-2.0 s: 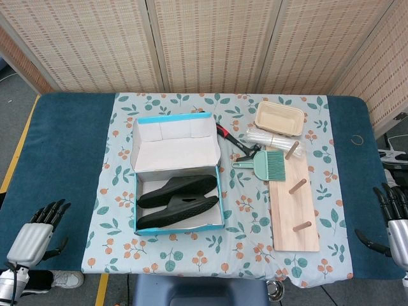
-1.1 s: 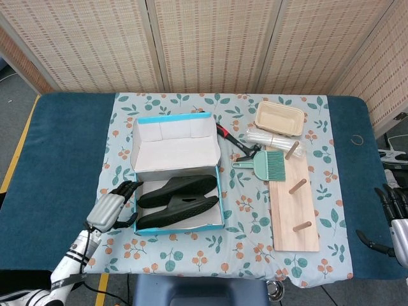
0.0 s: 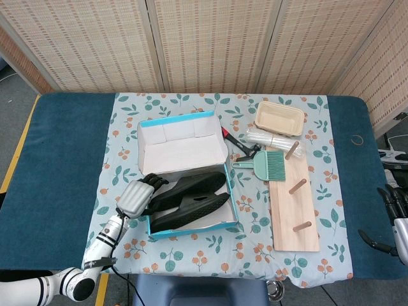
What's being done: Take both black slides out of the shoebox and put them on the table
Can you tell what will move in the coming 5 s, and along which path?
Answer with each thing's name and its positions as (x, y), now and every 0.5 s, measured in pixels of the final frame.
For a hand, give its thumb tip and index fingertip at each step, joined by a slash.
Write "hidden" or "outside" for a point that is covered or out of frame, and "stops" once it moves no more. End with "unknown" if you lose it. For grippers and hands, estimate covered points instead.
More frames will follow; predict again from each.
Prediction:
black slide sandal: (187, 191) (188, 192) (188, 193) (188, 191) (184, 192) (183, 189) (174, 172) (122, 159) (53, 167) (62, 184) (74, 195)
black slide sandal: (189, 212) (191, 213) (191, 213) (191, 212) (189, 211) (191, 210) (190, 201) (187, 196) stops
left robot hand: (157, 205)/(168, 182) (162, 205)/(175, 182) (166, 209)/(177, 190) (162, 205)/(173, 182) (161, 209)/(167, 189) (166, 207)/(167, 192) (158, 196)/(157, 182) (108, 188)/(105, 174) (46, 195)/(41, 182) (56, 212)/(51, 197) (65, 222)/(59, 201)
right robot hand: (358, 230)/(378, 188) (361, 231)/(381, 189) (363, 231)/(382, 189) (363, 231)/(383, 189) (363, 233)/(384, 190) (363, 233)/(384, 190) (363, 234)/(382, 192) (361, 237)/(380, 193) (357, 240)/(375, 196) stops

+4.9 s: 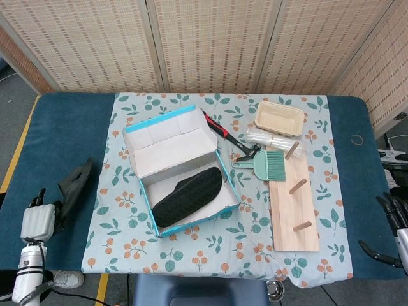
black slide sandal: (73, 193) (81, 205) stops
black slide sandal: (187, 196) (187, 196) (187, 196) (187, 196) (187, 197) (188, 200) (190, 206) (188, 205) (183, 208) (188, 217) (192, 221)
open blue and white shoebox: (180, 171) (180, 171) (180, 171) (180, 171) (180, 171) (179, 173) (181, 177) (180, 177) (175, 179) (178, 186) (180, 189)
left robot hand: (64, 222)/(60, 204) (65, 222)/(57, 188) (113, 211)/(97, 184) (149, 218)/(155, 183) (163, 221)/(177, 186) (165, 220)/(177, 196) (167, 222)/(179, 201) (166, 221)/(174, 186) (168, 222)/(174, 191) (175, 226)/(182, 203) (180, 227)/(189, 207)

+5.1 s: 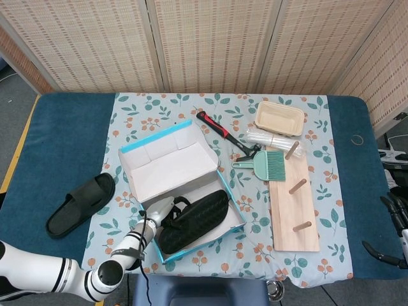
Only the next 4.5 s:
black slide sandal: (81, 205) (81, 205) (81, 205) (81, 205) (81, 205) (81, 205) (87, 206) (95, 207) stops
black slide sandal: (193, 221) (184, 205) (155, 178) (103, 151) (73, 145) (76, 158) (85, 163) (86, 163) (79, 160) (83, 164)
left robot hand: (181, 227)/(190, 206) (177, 212)/(186, 189) (147, 186)/(155, 162) (101, 155)/(103, 135) (77, 153)/(74, 134) (80, 169)/(73, 150) (90, 177)/(79, 154) (99, 180)/(85, 152) (104, 178)/(87, 147) (82, 209)/(75, 169)
right robot hand: (362, 241)/(381, 197) (362, 242)/(380, 198) (360, 243)/(377, 199) (358, 245)/(374, 200) (358, 245)/(373, 201) (356, 245)/(372, 201) (358, 246)/(374, 202) (361, 246)/(378, 202) (361, 245)/(378, 202) (363, 244)/(383, 201)

